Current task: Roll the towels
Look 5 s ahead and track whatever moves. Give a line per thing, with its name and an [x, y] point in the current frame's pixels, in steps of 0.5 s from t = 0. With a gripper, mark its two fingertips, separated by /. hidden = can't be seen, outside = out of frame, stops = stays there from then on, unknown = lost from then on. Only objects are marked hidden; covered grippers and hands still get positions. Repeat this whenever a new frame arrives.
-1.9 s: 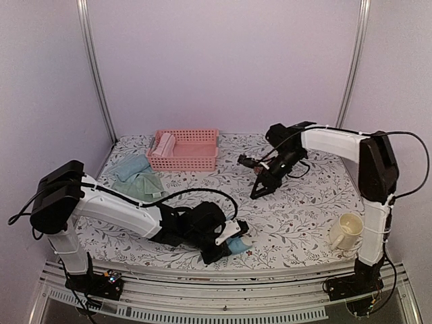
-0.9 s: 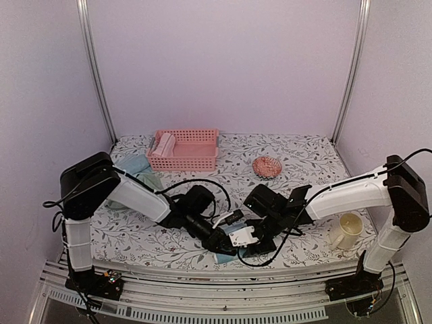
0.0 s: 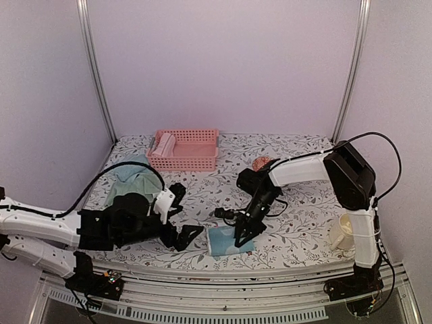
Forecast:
blue towel with pale spots: [230, 241] [231, 242] [231, 241] [233, 241] [242, 238] [240, 239] [236, 239] [232, 240] [230, 241] [234, 243] [237, 244]
robot's left gripper: [182, 209]/[203, 228] [223, 222]/[229, 242] [229, 241]/[230, 255] [233, 243]/[233, 252] [241, 241]/[243, 246] [241, 243]/[243, 246] [224, 238]/[229, 247] [190, 228]/[200, 241] [208, 235]/[215, 255] [227, 236]/[228, 257] [232, 235]/[233, 252]
robot's right gripper: [238, 245]/[237, 243] [237, 243]/[237, 243] [237, 243]/[237, 243] [250, 228]/[248, 224] [270, 243]/[268, 231] [252, 249]/[249, 234] [242, 249]/[241, 243] [236, 244]/[235, 240] [235, 244]/[234, 243] [235, 246]/[235, 246] [237, 246]/[237, 245]

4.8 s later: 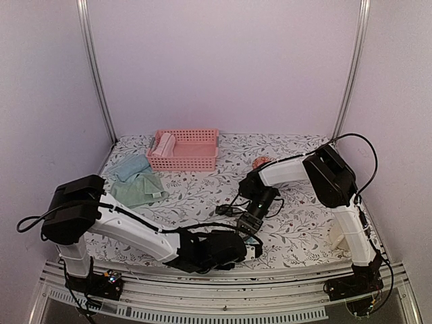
blue towel with pale spots: [237, 244] [238, 244] [239, 242] hidden [224, 209] hidden hidden hidden hidden hidden hidden
robot's left gripper: [231, 234]/[231, 253] [234, 238]/[235, 249] [233, 237]/[235, 244] [224, 227]/[226, 233] [214, 204]/[217, 210] [205, 154]/[209, 159] [190, 128]/[194, 132] [177, 139]/[180, 142] [173, 146]/[176, 148] [170, 146]/[181, 152] [167, 140]/[184, 148]
robot's right gripper: [236, 246]/[236, 246] [242, 242]/[242, 240] [268, 218]/[267, 214] [301, 193]/[305, 189] [302, 186]/[307, 183] [302, 186]/[306, 182] [301, 189]/[305, 185] [300, 191]/[304, 187] [299, 193]/[303, 191] [299, 195]/[303, 193] [299, 197]/[302, 194]

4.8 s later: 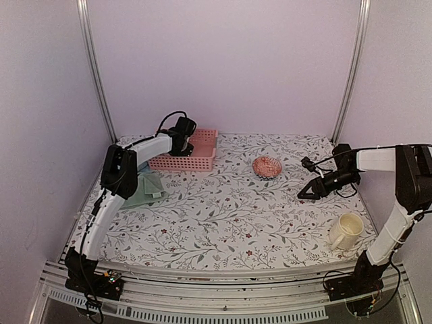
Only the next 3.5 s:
robot's left gripper: [169, 145]/[184, 152] [167, 134]/[184, 141] [180, 139]/[188, 142] [192, 142]/[198, 144] [185, 148]/[192, 150] [184, 145]/[195, 148] [180, 105]/[193, 109] [161, 119]/[177, 125]
robot's right gripper: [299, 196]/[302, 194] [299, 197]/[302, 195] [298, 198]/[302, 196] [298, 199]/[302, 197] [298, 201]/[302, 199] [300, 195]/[304, 192] [310, 146]/[321, 137] [317, 118]/[336, 113]

